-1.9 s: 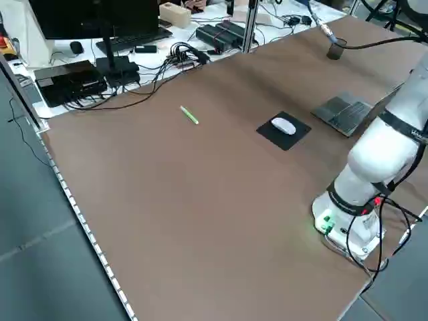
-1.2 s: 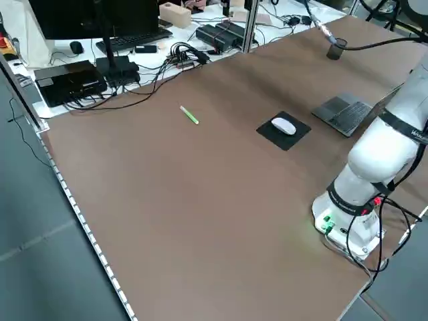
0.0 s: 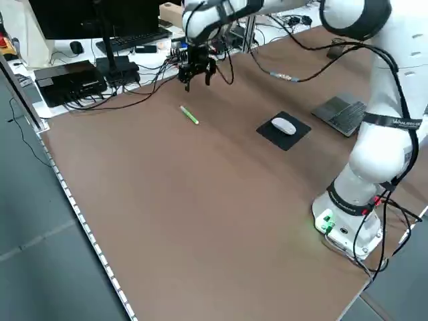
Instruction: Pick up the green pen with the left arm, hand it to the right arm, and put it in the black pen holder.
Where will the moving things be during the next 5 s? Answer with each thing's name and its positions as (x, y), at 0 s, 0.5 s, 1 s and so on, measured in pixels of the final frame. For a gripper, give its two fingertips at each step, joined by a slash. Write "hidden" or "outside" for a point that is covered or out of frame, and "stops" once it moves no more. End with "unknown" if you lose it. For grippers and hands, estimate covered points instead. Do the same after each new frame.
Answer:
green pen: (189, 115) (189, 115) (189, 115) (189, 115) (190, 115) (191, 98) (193, 78) (223, 50) (253, 23) (271, 7) hidden
left gripper: (187, 92)/(208, 85) (186, 108)/(205, 102) (186, 120)/(203, 114) (189, 125)/(202, 119) (193, 125)/(200, 122) (195, 108)/(201, 106) (197, 87)/(201, 85) (223, 60)/(228, 59) (250, 33)/(255, 33) (265, 17)/(271, 17) outside

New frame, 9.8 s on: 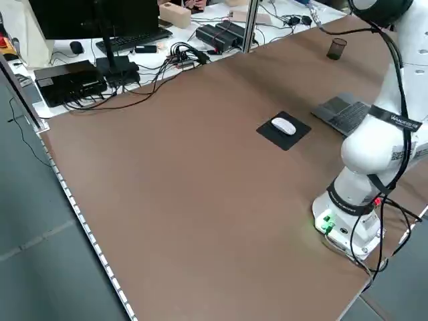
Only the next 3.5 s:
green pen: hidden hidden (339, 14) (340, 23) (341, 31) (340, 38) (338, 44) (336, 48)

